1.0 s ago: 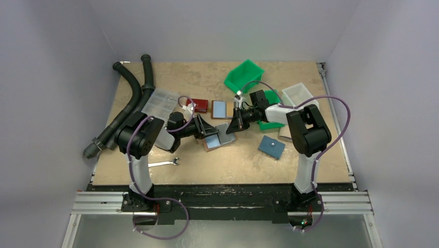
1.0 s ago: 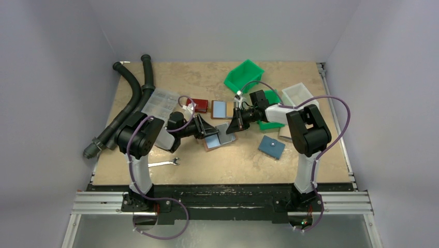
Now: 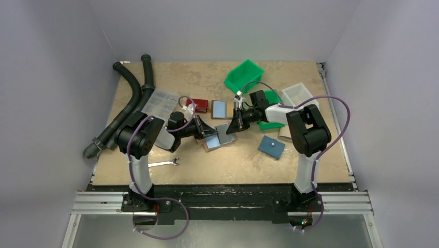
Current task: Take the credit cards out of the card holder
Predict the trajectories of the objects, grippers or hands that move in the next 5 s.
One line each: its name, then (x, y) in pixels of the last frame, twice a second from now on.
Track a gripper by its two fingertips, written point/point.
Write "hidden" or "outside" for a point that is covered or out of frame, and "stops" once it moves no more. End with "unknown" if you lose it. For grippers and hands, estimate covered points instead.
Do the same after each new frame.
black credit card: (224, 134) (224, 134) (225, 134) (225, 135) (225, 135) (226, 135) (227, 136) (228, 137) stops

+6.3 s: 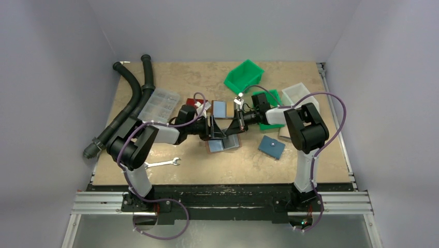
left gripper: (226, 139)/(226, 136) (225, 141)/(226, 138) (224, 142)/(224, 139) (223, 142)/(223, 140) (221, 143)/(221, 140) (221, 143)/(221, 140) (220, 142)/(220, 139) (219, 142)/(220, 138) (220, 140)/(221, 137) (219, 139)/(219, 137) (217, 142)/(217, 140)

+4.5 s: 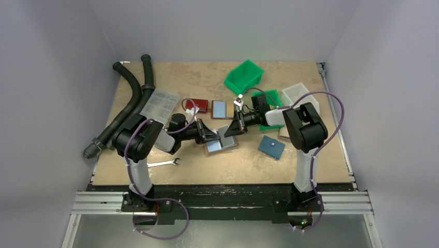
black credit card: (224, 136) (223, 139) (220, 140) (217, 140) (213, 138) (211, 137) (212, 134) (208, 127) (208, 128) (212, 128) (221, 123)
left gripper: (220, 139)/(220, 137) (217, 142)/(217, 140) (215, 142)/(215, 140) (213, 141)/(213, 139) (210, 138)/(210, 136) (208, 137)/(208, 135) (208, 134)/(208, 132) (204, 128)/(204, 126) (204, 129)/(204, 127) (208, 129)/(208, 127) (209, 127)/(210, 124)
right gripper: (224, 137)/(224, 135) (224, 138)/(224, 136) (225, 138)/(225, 136) (227, 137)/(227, 135) (227, 137)/(227, 135) (228, 136)/(228, 134) (225, 136)/(225, 134) (218, 141)/(217, 138) (222, 138)/(220, 134) (222, 136)/(220, 131) (226, 129)/(225, 126)

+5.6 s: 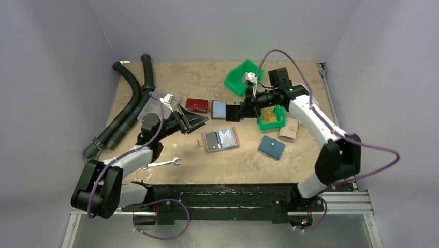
black credit card: (233, 113) (250, 121) (242, 131) (241, 132) (239, 132) (228, 126) (226, 124) (227, 122) (228, 119) (230, 120) (232, 124)
left gripper: (205, 124)/(209, 118) (213, 125)/(211, 114) (225, 140)/(232, 126) (231, 137)/(235, 128) (236, 134)/(237, 131) (225, 125)/(225, 123) (223, 123)/(223, 120) (224, 122)/(224, 119) (225, 118)/(225, 116) (224, 120)/(227, 116) (222, 124)/(228, 118)
right gripper: (237, 116)/(237, 114) (247, 123)/(246, 121) (244, 131)/(244, 129) (243, 133)/(243, 129) (241, 134)/(241, 129) (247, 147)/(243, 126) (242, 142)/(240, 122) (237, 134)/(237, 120) (235, 129)/(235, 117) (236, 125)/(236, 117) (238, 120)/(238, 118)

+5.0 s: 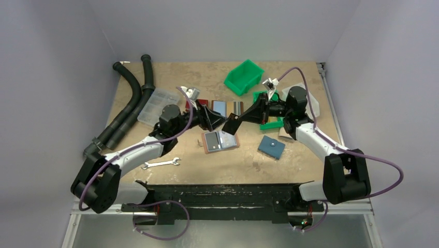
black credit card: (232, 124) (239, 87) (242, 67) (244, 68) (245, 73) (247, 77) stops
left gripper: (222, 124)/(228, 119) (199, 119)/(205, 107) (196, 121)/(201, 108) (196, 121)/(201, 109) (197, 121)/(202, 109) (197, 122)/(203, 109) (200, 123)/(206, 112) (206, 126)/(214, 119) (209, 138)/(216, 132) (209, 147)/(216, 141) (208, 147)/(214, 142)
right gripper: (238, 120)/(238, 118) (246, 84)/(246, 81) (247, 64)/(247, 62) (249, 65)/(248, 62) (252, 67)/(250, 64) (254, 70)/(251, 65) (252, 81)/(251, 76) (246, 108)/(249, 101) (236, 122)/(239, 117) (227, 130)/(230, 126) (224, 134)/(225, 131)

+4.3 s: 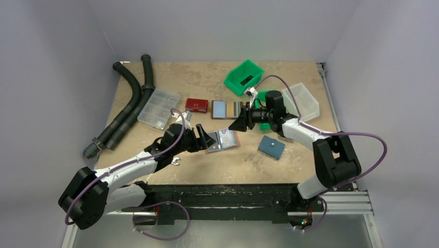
right gripper: (228, 129)/(231, 125) (225, 133)/(227, 130) (222, 136)/(224, 133) (223, 137)/(224, 134) (224, 137)/(224, 134) stops

